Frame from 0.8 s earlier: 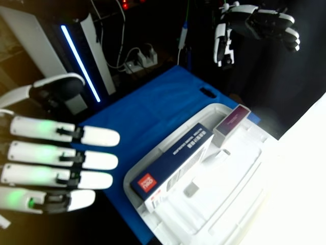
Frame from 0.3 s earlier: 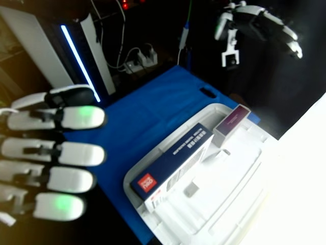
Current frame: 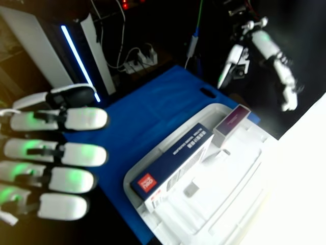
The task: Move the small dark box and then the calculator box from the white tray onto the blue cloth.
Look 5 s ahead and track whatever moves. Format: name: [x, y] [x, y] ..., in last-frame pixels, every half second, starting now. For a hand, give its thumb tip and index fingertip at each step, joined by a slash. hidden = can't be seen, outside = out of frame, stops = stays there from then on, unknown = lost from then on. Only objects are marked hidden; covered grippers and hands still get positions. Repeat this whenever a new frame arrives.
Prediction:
small dark purple and white box: [231, 126] [231, 125] [229, 123] [229, 116] [228, 92] [204, 83] [186, 84] [180, 91] [180, 93] [179, 96] [179, 97]
left robot hand: [94, 92]/[107, 118] [97, 90]/[114, 114] [97, 90]/[113, 115] [97, 89]/[113, 115] [98, 88]/[115, 114] [97, 86]/[116, 114] [98, 85]/[119, 114] [100, 86]/[121, 115] [102, 91]/[123, 117] [103, 96]/[124, 120] [113, 105]/[139, 130]
right robot hand: [220, 87]/[286, 109] [213, 98]/[270, 122] [218, 106]/[250, 125] [223, 107]/[238, 122] [220, 81]/[235, 96] [199, 69]/[207, 84] [183, 69]/[188, 85] [178, 75]/[186, 92] [179, 72]/[195, 90] [180, 69]/[204, 88] [181, 66]/[214, 84]

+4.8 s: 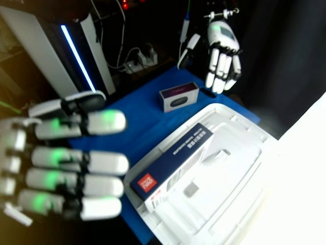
navy and white calculator box: [172, 166] [172, 166] [172, 166] [172, 166] [168, 163] [164, 159] [159, 145] [154, 125] [145, 112] [138, 113] [130, 113]
left robot hand: [104, 99]/[125, 121] [122, 111]/[152, 139] [140, 124]/[178, 156] [158, 136]/[205, 174] [147, 146]/[195, 176] [137, 153]/[186, 175] [134, 134]/[183, 152] [132, 106]/[179, 121] [125, 90]/[170, 103] [121, 93]/[161, 103] [116, 95]/[153, 104]
right robot hand: [180, 68]/[208, 87] [183, 63]/[219, 82] [186, 59]/[229, 77] [188, 55]/[239, 71] [186, 55]/[235, 74] [183, 57]/[231, 77] [183, 62]/[228, 82] [184, 64]/[229, 85] [183, 66]/[228, 87] [183, 67]/[227, 88] [183, 68]/[226, 90]

